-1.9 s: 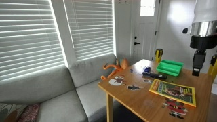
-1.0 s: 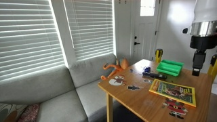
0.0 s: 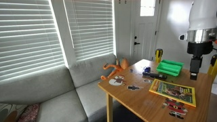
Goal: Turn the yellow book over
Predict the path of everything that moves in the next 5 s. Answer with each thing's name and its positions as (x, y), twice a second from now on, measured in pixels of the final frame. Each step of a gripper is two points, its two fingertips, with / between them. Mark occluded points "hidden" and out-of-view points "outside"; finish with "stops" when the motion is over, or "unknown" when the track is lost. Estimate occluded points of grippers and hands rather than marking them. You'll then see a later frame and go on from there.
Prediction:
yellow book: (173, 91) (173, 91) (173, 91) (173, 91) (173, 91) (173, 91) (173, 90) (173, 89) (171, 87) stops
gripper: (195, 72)/(193, 79) (187, 81)/(186, 90) (178, 85)/(178, 95) (178, 85)/(178, 95) (178, 86)/(178, 97) (177, 87)/(177, 99) (177, 88)/(177, 101) (176, 91)/(177, 101) (176, 96)/(176, 99) (175, 97)/(175, 97) (172, 92)/(172, 100)

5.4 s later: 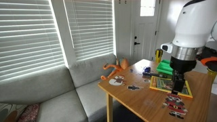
yellow book: (171, 86) (171, 86) (171, 86) (171, 86) (175, 87) (181, 89) (187, 91) (190, 91) stops
gripper: (174, 81)/(174, 93) (176, 74)/(174, 79) (177, 83)/(177, 83) (181, 89)/(181, 89) (185, 90)/(185, 90) (199, 94)/(199, 94) (208, 95)/(208, 95) (211, 93)/(213, 99) outside outside outside

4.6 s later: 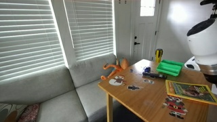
yellow book: (190, 91) (190, 91) (190, 91) (190, 91) (188, 91) (185, 89) (182, 89) (179, 89) (175, 89) (169, 87) (168, 87)
gripper: outside outside outside (213, 88)/outside (205, 90)/outside (201, 90)/(212, 104) (206, 93)/(212, 100) (208, 95)/(208, 95) (199, 93)/(199, 93) (191, 90)/(191, 90) (186, 91)/(186, 91)

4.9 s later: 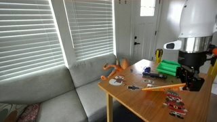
yellow book: (166, 88) (174, 86) (183, 83) (183, 81) (183, 81) (183, 84) (183, 86) (183, 85) (182, 83) (182, 81) (176, 87)
gripper: (185, 91)/(185, 91) (190, 85)/(190, 85) (197, 77)/(197, 77) (194, 75)/(194, 75) (190, 68)/(190, 68) (186, 73)/(186, 73) (185, 76)/(185, 76) (185, 74)/(185, 74) (186, 74)/(186, 74) (185, 71)/(185, 71) (185, 77)/(185, 77)

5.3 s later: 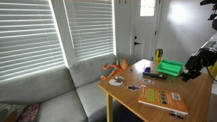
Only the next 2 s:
gripper: (185, 82)/(183, 78) (193, 83)/(189, 77) (198, 78)/(192, 76) (200, 68)/(194, 72) (195, 60)/(191, 65)

